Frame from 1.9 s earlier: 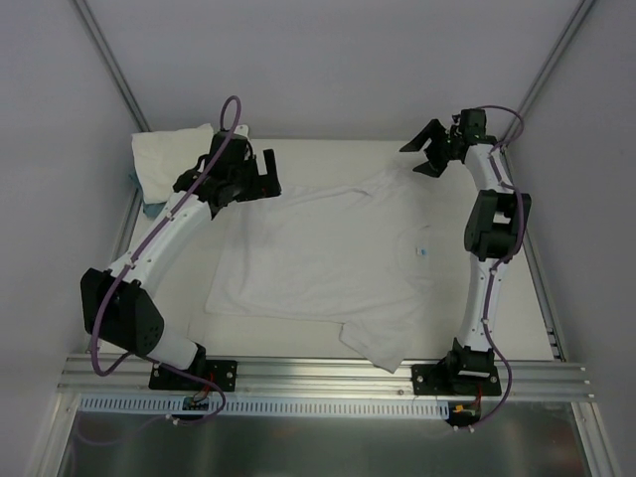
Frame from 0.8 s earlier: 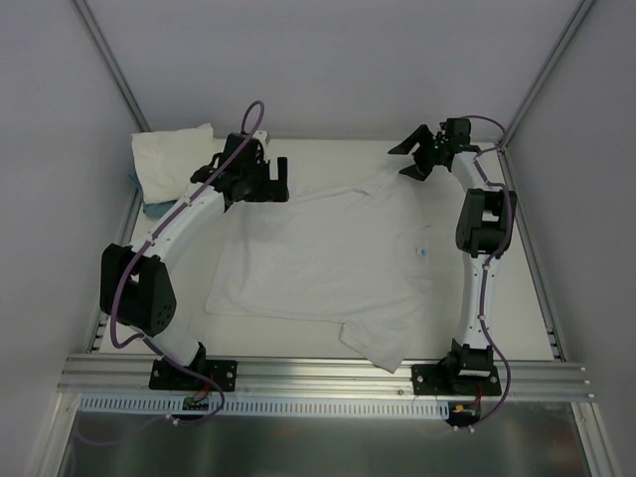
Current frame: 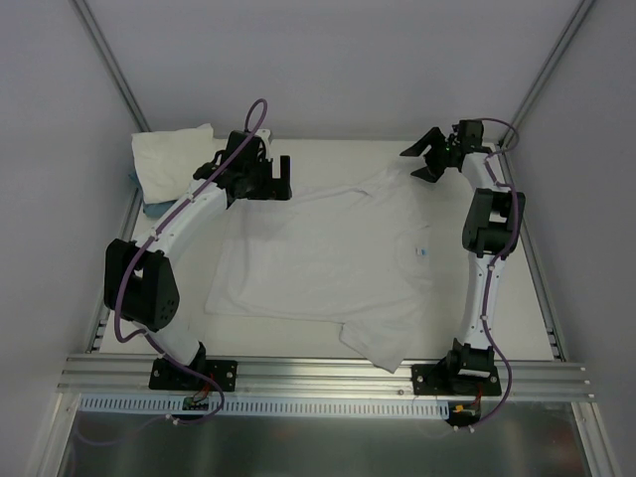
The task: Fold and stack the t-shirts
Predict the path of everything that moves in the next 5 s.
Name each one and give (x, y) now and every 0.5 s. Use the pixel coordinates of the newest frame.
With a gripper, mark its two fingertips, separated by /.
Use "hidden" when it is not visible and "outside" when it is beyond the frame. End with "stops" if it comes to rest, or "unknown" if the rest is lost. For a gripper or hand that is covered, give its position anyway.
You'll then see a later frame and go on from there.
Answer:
robot's right gripper: (402, 156)/(412, 174) (396, 154)/(407, 172) (386, 155)/(396, 172) (388, 157)/(399, 174) (391, 161)/(402, 178) (392, 160)/(402, 176) (392, 163)/(396, 168) (390, 170)/(390, 170) (398, 173)/(398, 173) (398, 173)/(403, 178) (397, 163)/(407, 173)

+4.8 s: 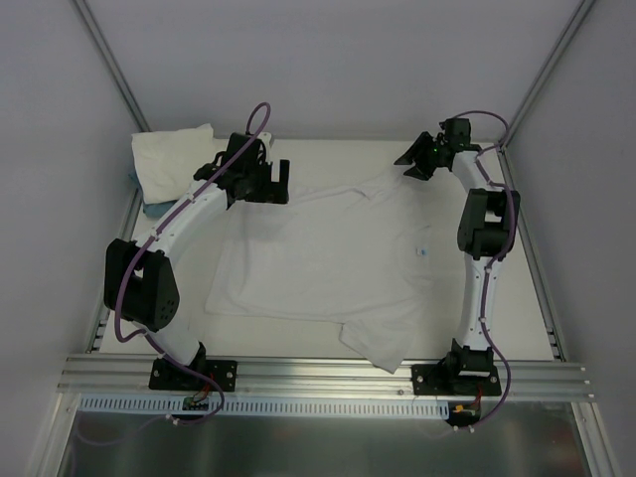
robot's left gripper: (255, 195)/(287, 198) (255, 195)/(287, 198) (255, 196)/(287, 199) (255, 196)/(287, 199) (255, 196)/(287, 199) (255, 196)/(287, 199) (255, 196)/(287, 199) (255, 196)/(287, 199) (255, 196)/(287, 199) (254, 196)/(287, 199) (234, 190)/(264, 188)
robot's right gripper: (396, 164)/(405, 173) (409, 164)/(418, 174) (407, 167)/(416, 177) (400, 166)/(408, 176) (399, 170)/(399, 170) (399, 169)/(400, 170) (398, 168)/(402, 172) (399, 168)/(403, 172) (401, 167)/(404, 170) stops

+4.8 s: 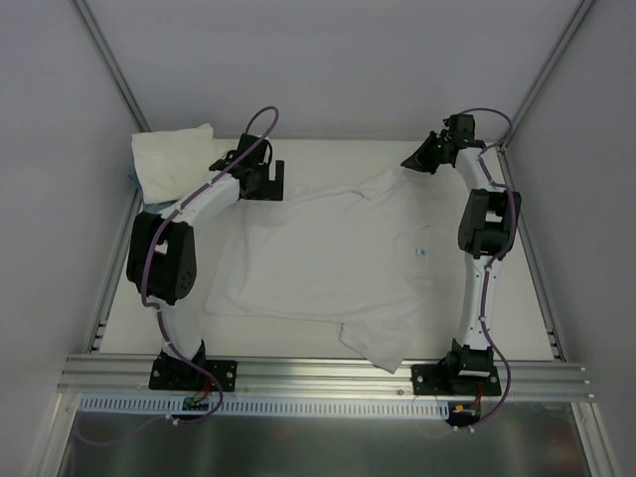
robot's left gripper: (244, 195)/(276, 197) (242, 177)/(269, 175) (239, 170)/(264, 165) (241, 179)/(265, 172) (237, 185)/(262, 176) (242, 182)/(263, 174) (254, 184)/(254, 184) (246, 176)/(247, 176) (241, 170)/(241, 170) (239, 177)/(240, 177) (238, 178)/(239, 178)
robot's right gripper: (403, 166)/(403, 166) (405, 168)/(405, 168) (405, 174)/(405, 174) (406, 172)/(406, 172) (408, 168)/(408, 168) (409, 166)/(409, 166) (409, 166)/(409, 166) (409, 165)/(409, 165) (417, 181)/(417, 181) (420, 217)/(420, 217) (413, 224)/(439, 239)

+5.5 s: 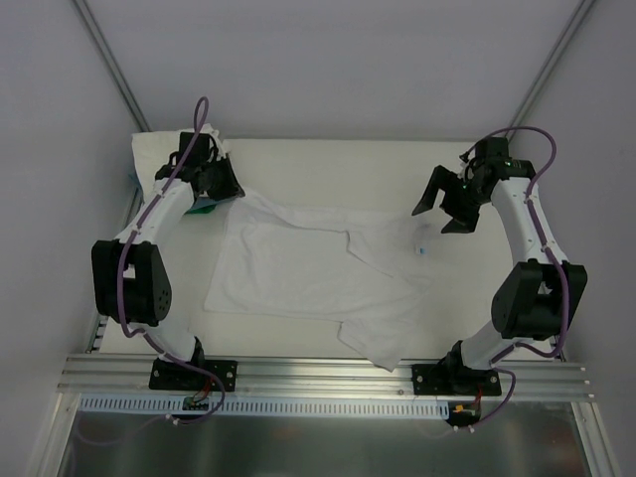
robot's left gripper: (243, 193)/(244, 193) (247, 213)/(247, 213) (223, 229)/(254, 222) (233, 229)/(262, 222) (227, 227)/(254, 224) (225, 232)/(249, 241) (239, 233)/(257, 240) (238, 234)/(255, 241) (232, 234)/(250, 241) (239, 237)/(240, 237) (231, 207)/(232, 208)

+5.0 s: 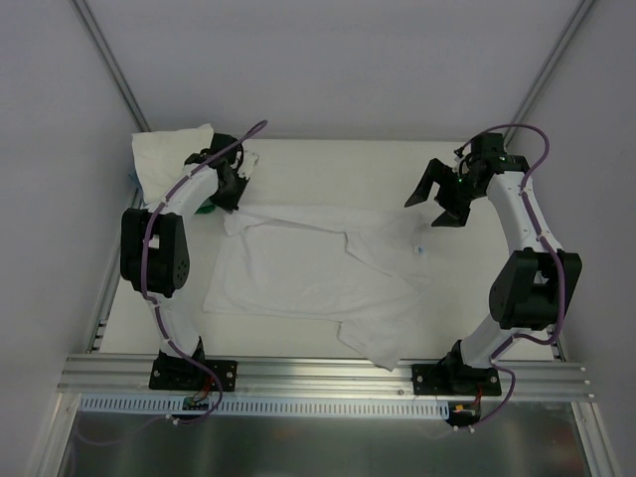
robot's left gripper: (231, 211)/(232, 212) (242, 190)/(242, 191) (234, 227)/(234, 228) (215, 235)/(244, 249) (233, 210)/(267, 213) (251, 174)/(285, 175) (257, 175)/(290, 176) (262, 179)/(295, 181) stops
robot's right gripper: (406, 206)/(432, 224) (406, 206)/(431, 224) (406, 204)/(431, 222) (405, 204)/(430, 222) (398, 217)/(423, 234) (384, 235)/(405, 249) (374, 256)/(396, 268) (377, 262)/(397, 272) (375, 265)/(392, 274) (373, 258)/(388, 266) (373, 259)/(389, 267)

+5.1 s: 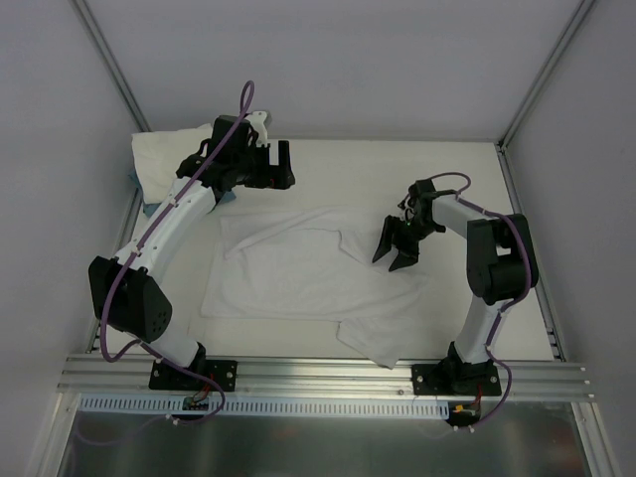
robot's left gripper: (262, 178)/(294, 181) (262, 179)/(295, 182) (262, 179)/(294, 182) (262, 180)/(294, 184) (262, 180)/(294, 184) (262, 180)/(294, 184) (243, 232)/(272, 230) (251, 257)/(280, 249) (252, 264)/(282, 254) (250, 259)/(280, 251) (254, 253)/(284, 245)
robot's right gripper: (374, 261)/(389, 269) (379, 268)/(386, 272) (384, 270)/(384, 270) (400, 252)/(400, 252) (415, 253)/(415, 253) (407, 255)/(436, 267) (411, 258)/(441, 270) (379, 271)/(407, 282) (377, 275)/(404, 287) (375, 270)/(402, 282) (372, 261)/(400, 273)

